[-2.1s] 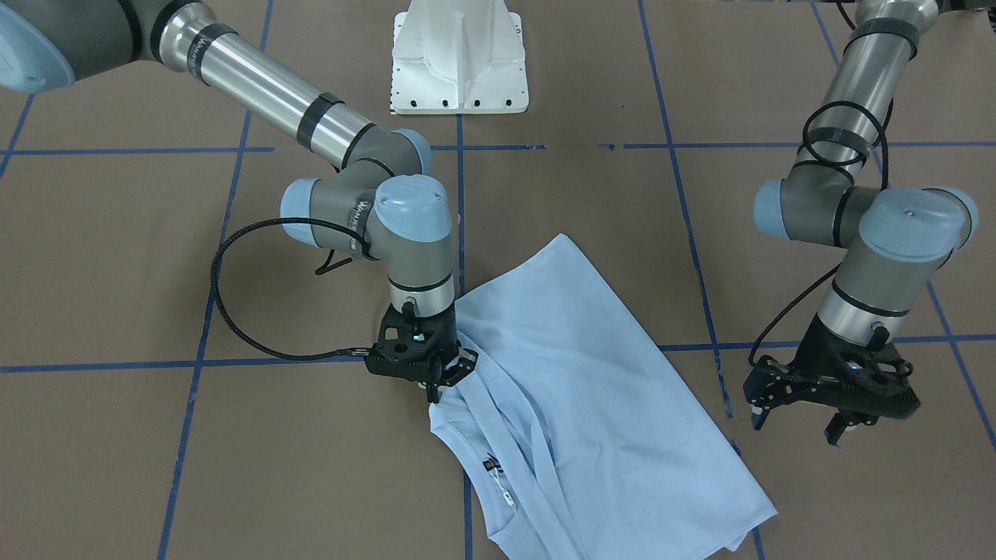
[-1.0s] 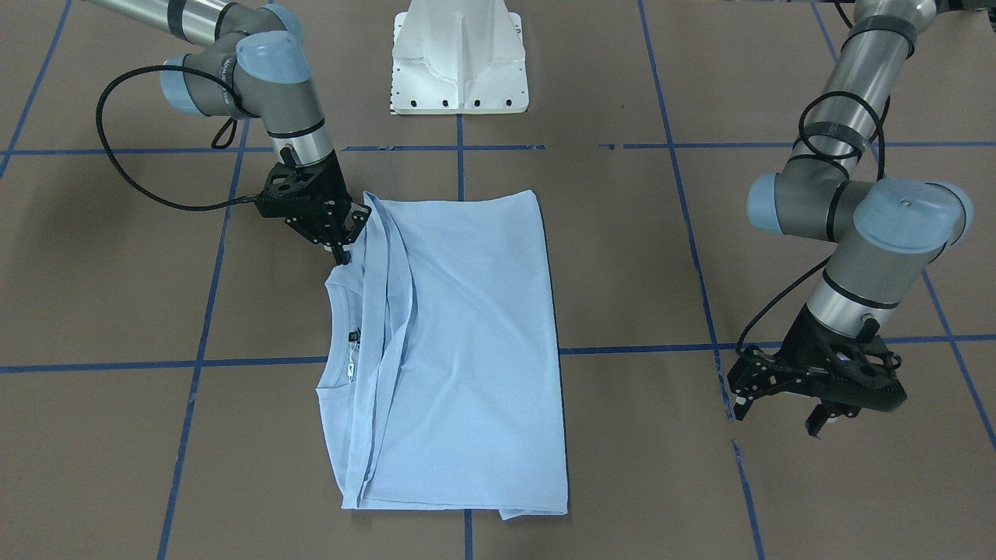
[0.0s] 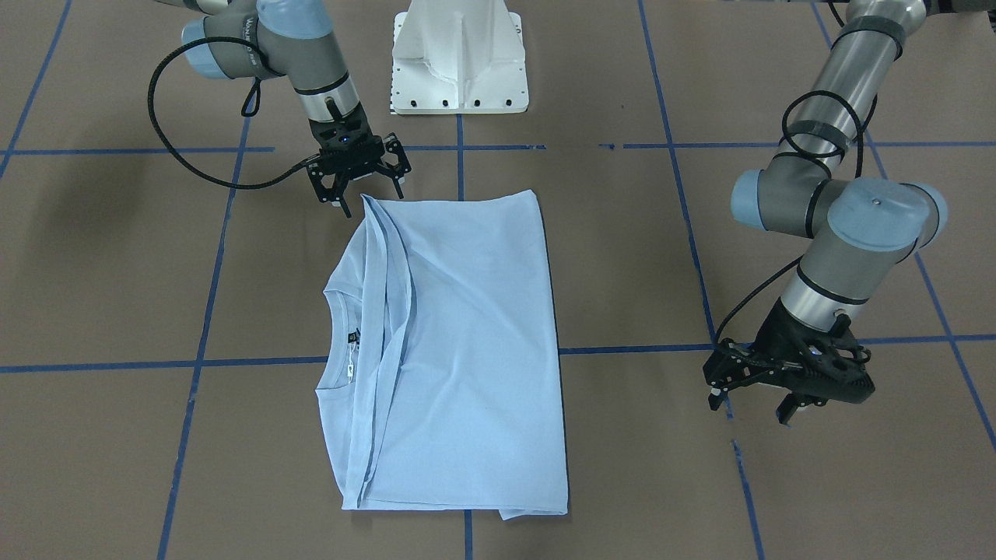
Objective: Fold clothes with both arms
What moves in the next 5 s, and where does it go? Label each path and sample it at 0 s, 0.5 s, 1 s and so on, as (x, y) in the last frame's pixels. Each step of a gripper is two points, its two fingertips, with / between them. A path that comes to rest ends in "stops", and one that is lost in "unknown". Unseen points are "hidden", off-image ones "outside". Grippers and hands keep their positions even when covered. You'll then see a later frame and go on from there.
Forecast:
light blue T-shirt: (448, 356) (448, 356) (448, 356) (441, 351) (429, 341) (423, 337) stops
robot's left gripper: (777, 419)/(714, 406) (774, 415)/(711, 403) (775, 413)/(713, 401) (775, 413)/(713, 401) (772, 412)/(710, 400) (773, 409)/(711, 397) (744, 383)/(686, 372) (627, 269)/(579, 260) (551, 186)/(507, 184) (526, 182)/(493, 185) (520, 187)/(488, 191)
robot's right gripper: (399, 198)/(352, 215) (391, 202)/(371, 211) (376, 211)/(373, 212) (353, 219)/(353, 219) (324, 202)/(323, 202) (342, 188)/(330, 190) (372, 171)/(324, 184) (363, 171)/(318, 180) (341, 195)/(300, 197) (334, 203)/(293, 203) (333, 205)/(292, 204)

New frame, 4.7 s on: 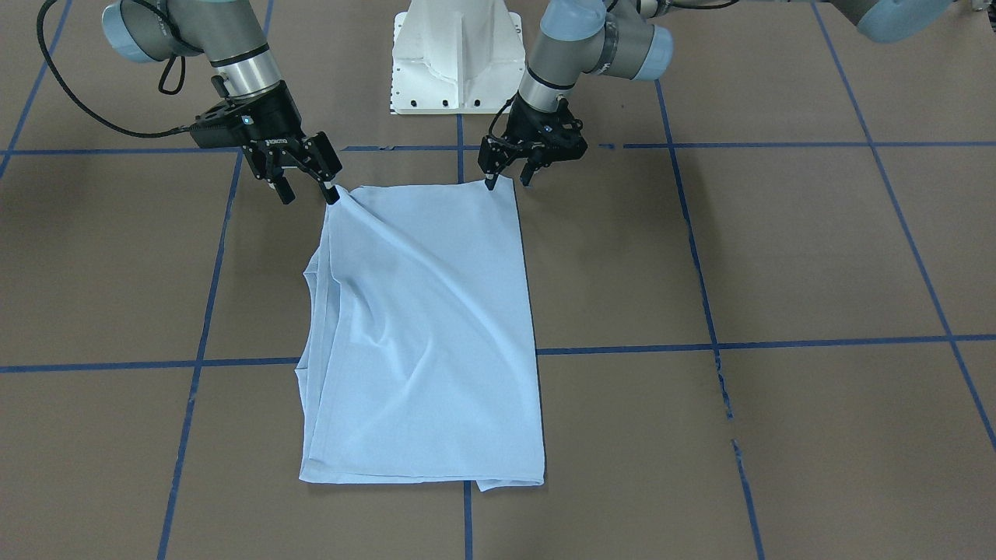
robot's left gripper: (521, 185)/(489, 188) (519, 187)/(487, 191) (515, 188)/(489, 191) (514, 187)/(488, 190) (514, 188)/(488, 190) (513, 187)/(488, 190) (511, 188)/(489, 190) (499, 188)/(498, 189) stops
robot's right gripper: (334, 204)/(292, 203) (333, 205)/(292, 205) (333, 205)/(292, 205) (333, 205)/(292, 205) (333, 206)/(292, 205) (333, 206)/(292, 205) (333, 207)/(292, 206) (333, 207)/(292, 206) (354, 206)/(320, 200) (381, 195)/(347, 183) (382, 196)/(350, 181)

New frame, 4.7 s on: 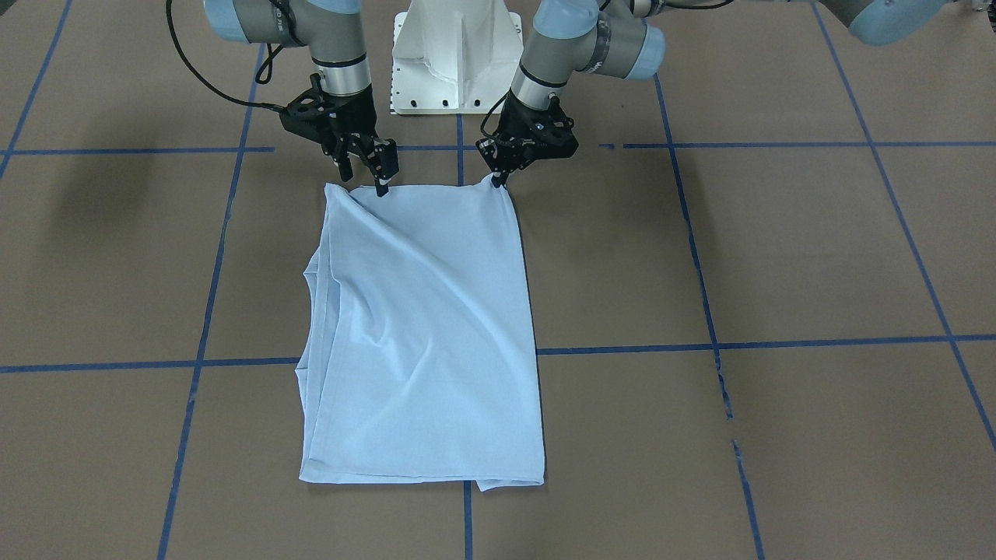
light blue T-shirt: (422, 336) (422, 336) (422, 336) (422, 336) (422, 337) (423, 337) (426, 317) (430, 275) (435, 234) (439, 225) (441, 254)
robot's left gripper: (497, 186)/(496, 186) (497, 186)/(496, 186) (497, 186)/(496, 186) (496, 186)/(496, 186) (496, 185)/(495, 185) (496, 185)/(495, 185) (495, 183)/(495, 183) (498, 131)/(497, 131) (518, 62)/(517, 62) (530, 104)/(530, 104) (538, 178)/(537, 178)
robot's right gripper: (382, 195)/(349, 181) (383, 197)/(351, 182) (388, 207)/(358, 193) (387, 211)/(358, 198) (385, 214)/(356, 200) (380, 214)/(368, 208) (376, 212)/(375, 211) (380, 177)/(378, 176) (369, 94)/(367, 94) (387, 136)/(386, 136) (395, 213)/(393, 212)

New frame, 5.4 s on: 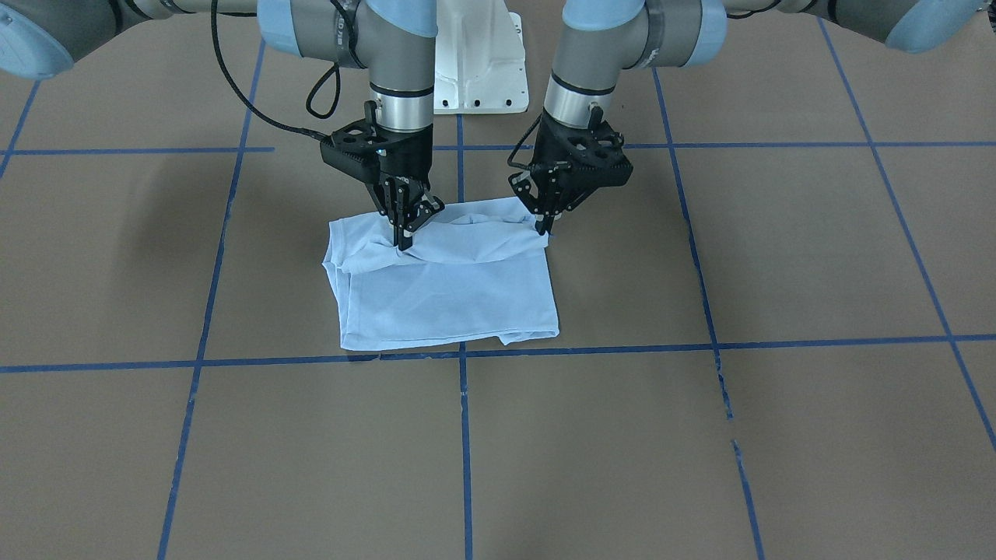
robot's left gripper: (543, 235)/(542, 235) (547, 288)/(547, 288) (550, 296)/(549, 296) (574, 293)/(533, 292) (584, 289)/(529, 286) (583, 287)/(528, 284) (583, 286)/(527, 284) (579, 285)/(524, 285) (556, 281)/(505, 284) (555, 305)/(504, 311) (604, 370)/(550, 380)
robot's right gripper: (404, 249)/(402, 248) (408, 287)/(406, 285) (398, 300)/(396, 298) (428, 289)/(388, 277) (443, 260)/(389, 257) (424, 283)/(369, 282) (377, 343)/(318, 339) (341, 423)/(276, 417) stops

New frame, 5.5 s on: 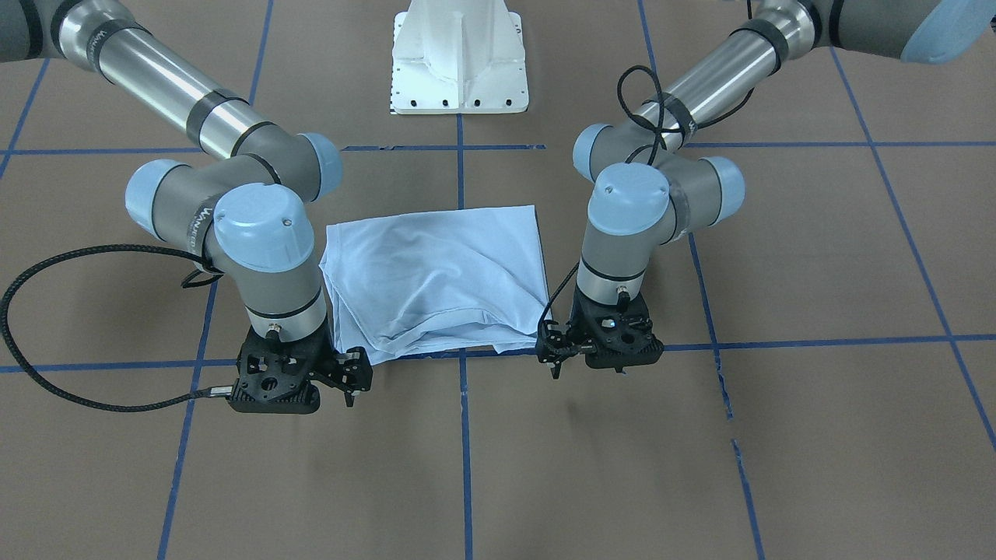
robot's left gripper: (615, 370)/(558, 375) (671, 291)/(607, 285) (853, 226)/(781, 211) outside/(936, 165) outside/(994, 150) outside outside outside/(992, 139) outside/(992, 138) outside/(980, 136) outside/(977, 135)
robot's right gripper: (348, 402)/(281, 400) (206, 373)/(129, 382) outside outside outside outside outside outside stops

